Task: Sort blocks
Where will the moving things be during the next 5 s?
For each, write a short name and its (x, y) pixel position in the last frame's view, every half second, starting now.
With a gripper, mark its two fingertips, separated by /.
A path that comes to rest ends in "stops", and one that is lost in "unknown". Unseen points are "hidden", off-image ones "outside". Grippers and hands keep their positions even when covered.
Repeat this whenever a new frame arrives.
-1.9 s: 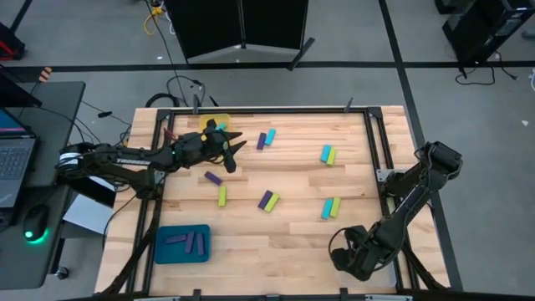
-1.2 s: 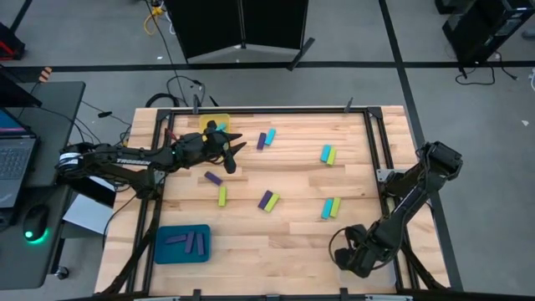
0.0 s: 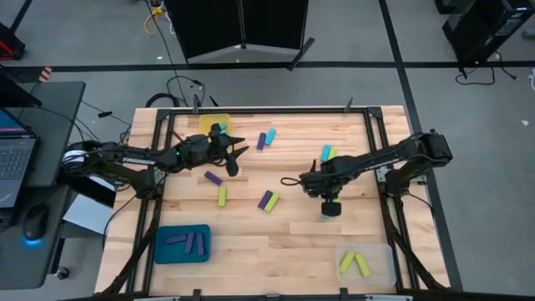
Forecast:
cyan block: (327, 208) (327, 208) (318, 208) (313, 200) (307, 191) (297, 182) (287, 173) (282, 164) (282, 161) hidden hidden
robot's left gripper: (245, 139)/(249, 147) (245, 139)/(249, 147) (245, 139)/(249, 147) (245, 139)/(249, 147) (247, 145)/(249, 153) (246, 146)/(249, 153) (249, 153)/(251, 161) (265, 157)/(265, 167) (278, 157)/(278, 171) stops
robot's right gripper: (326, 196)/(326, 196) (329, 205)/(329, 205) (321, 204)/(320, 204) (307, 188)/(307, 185) (313, 194)/(308, 184) (315, 194)/(311, 188) (296, 179)/(295, 174) (288, 167)/(288, 161) stops

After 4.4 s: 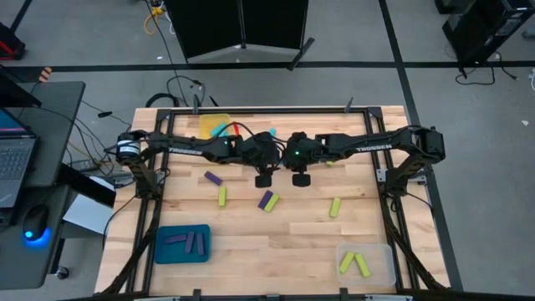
cyan block: hidden hidden hidden (282, 162) hidden hidden hidden (244, 139) (235, 137) (225, 135) (219, 134)
robot's left gripper: (279, 157)/(279, 168) (277, 159)/(277, 169) (275, 160)/(275, 170) (272, 161)/(272, 170) (275, 160)/(275, 171) (279, 161)/(279, 171) (275, 158)/(276, 164) (251, 142)/(253, 147) (214, 134)/(219, 137) (212, 139)/(216, 142) (215, 134)/(225, 142)
robot's right gripper: (287, 165)/(287, 159) (286, 165)/(286, 160) (285, 166)/(285, 160) (285, 166)/(285, 161) (286, 166)/(285, 161) (285, 167)/(285, 162) (284, 165)/(284, 159) (290, 157)/(291, 147) (291, 153)/(291, 151) (291, 153)/(291, 152) (295, 154)/(295, 152)

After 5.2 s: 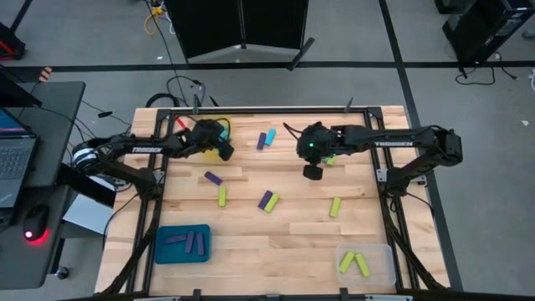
robot's left gripper: (222, 133)/(231, 140) (237, 137)/(244, 146) (241, 140)/(247, 150) (243, 142)/(249, 152) (249, 158)/(251, 169) (253, 151)/(257, 159) (257, 138)/(264, 145) stops
robot's right gripper: (303, 156)/(303, 153) (317, 162)/(318, 159) (315, 176)/(315, 174) (312, 178)/(314, 176) (298, 169)/(299, 167) (296, 163)/(297, 161) stops

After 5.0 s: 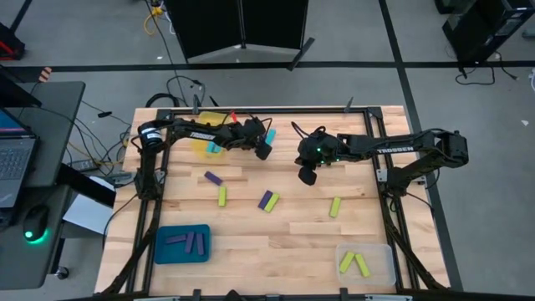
purple block: (261, 141) hidden (258, 133) (240, 178) (216, 221) (200, 238) (193, 240) (187, 241) stops
robot's left gripper: (253, 138)/(263, 145) (254, 139)/(257, 142) (254, 132)/(257, 136) (237, 168)/(240, 172) (212, 228)/(214, 233) (186, 241)/(189, 246) (180, 240)/(182, 247) (192, 222)/(196, 232) (215, 194)/(223, 201) (216, 190)/(223, 195) (216, 205)/(221, 211)
robot's right gripper: (295, 163)/(296, 161) (295, 163)/(296, 161) (295, 163)/(296, 161) (294, 163)/(295, 162) (292, 169)/(292, 168) (291, 169)/(291, 167) (290, 170)/(291, 168) (291, 176)/(292, 172) (293, 172)/(297, 167) (290, 175)/(295, 169) (289, 179)/(293, 173)

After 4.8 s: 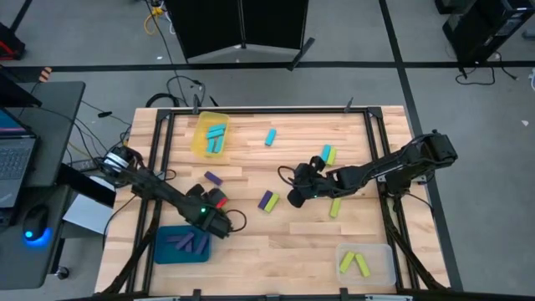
purple block: (185, 241) (185, 241) (185, 241) (185, 241) (183, 233) (184, 231) (185, 231) stops
lime green block: hidden (222, 196) hidden hidden hidden (222, 199) hidden hidden hidden hidden (237, 206)
robot's left gripper: (212, 199)/(219, 207) (224, 206)/(225, 208) (227, 209)/(225, 211) (230, 203)/(223, 207) (230, 200)/(222, 203) (233, 199)/(225, 202) (235, 199)/(227, 202) (238, 197)/(230, 200) (232, 193)/(229, 199) (227, 196)/(227, 197) (237, 199)/(237, 199)
robot's right gripper: (289, 178)/(293, 172) (289, 181)/(293, 174) (289, 184)/(292, 177) (289, 186)/(292, 179) (289, 186)/(292, 179) (289, 186)/(292, 179) (289, 187)/(292, 180) (289, 188)/(292, 181) (289, 189)/(292, 182) stops

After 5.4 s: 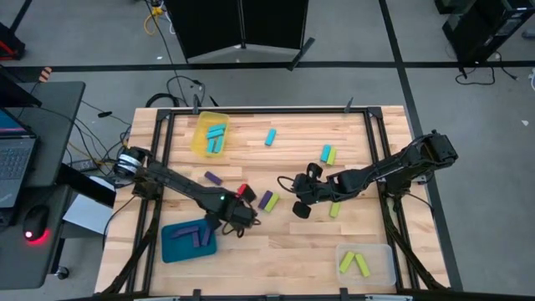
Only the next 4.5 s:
teal tray: (189, 240) (189, 240) (193, 242) (199, 245) stops
robot's left gripper: (238, 204)/(235, 206) (243, 206)/(236, 209) (245, 206)/(237, 207) (240, 194)/(234, 195) (237, 196)/(232, 196) (240, 199)/(232, 200) (241, 199)/(232, 200) (243, 193)/(238, 195) (259, 185)/(258, 190) (267, 193)/(266, 199)
robot's right gripper: (291, 189)/(292, 186) (291, 191)/(292, 188) (291, 192)/(293, 188) (292, 193)/(293, 189) (293, 194)/(294, 190) (293, 194)/(294, 190) (294, 194)/(295, 191) (294, 193)/(295, 189) (286, 191)/(287, 187) (273, 201)/(276, 188)

